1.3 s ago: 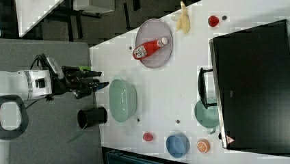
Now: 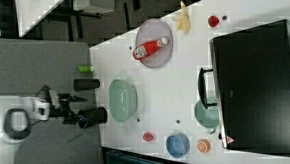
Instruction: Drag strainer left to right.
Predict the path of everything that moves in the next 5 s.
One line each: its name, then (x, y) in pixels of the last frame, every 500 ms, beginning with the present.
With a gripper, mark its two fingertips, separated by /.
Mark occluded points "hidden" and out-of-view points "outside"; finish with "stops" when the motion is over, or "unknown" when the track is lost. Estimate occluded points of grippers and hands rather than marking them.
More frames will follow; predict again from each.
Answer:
green oval strainer: (123, 101) (123, 101) (124, 102) (126, 105) (128, 103) (133, 101) (142, 100) (153, 97) (165, 95) (169, 96) (172, 96)
black robot gripper: (87, 100)/(93, 117) (100, 100)/(103, 116) (113, 99)/(116, 116) (128, 99)/(131, 117) (129, 94)/(134, 111) (136, 92)/(140, 110) (147, 91)/(149, 111) (160, 90)/(162, 109) (174, 88)/(175, 107) (175, 90)/(177, 108) (176, 91)/(179, 110)

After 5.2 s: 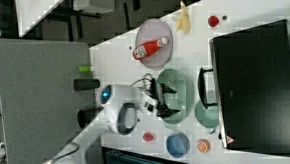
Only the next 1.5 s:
black robot gripper: (177, 92)/(180, 111) (128, 94)/(131, 116) (91, 94)/(95, 120) (92, 93)/(96, 119)

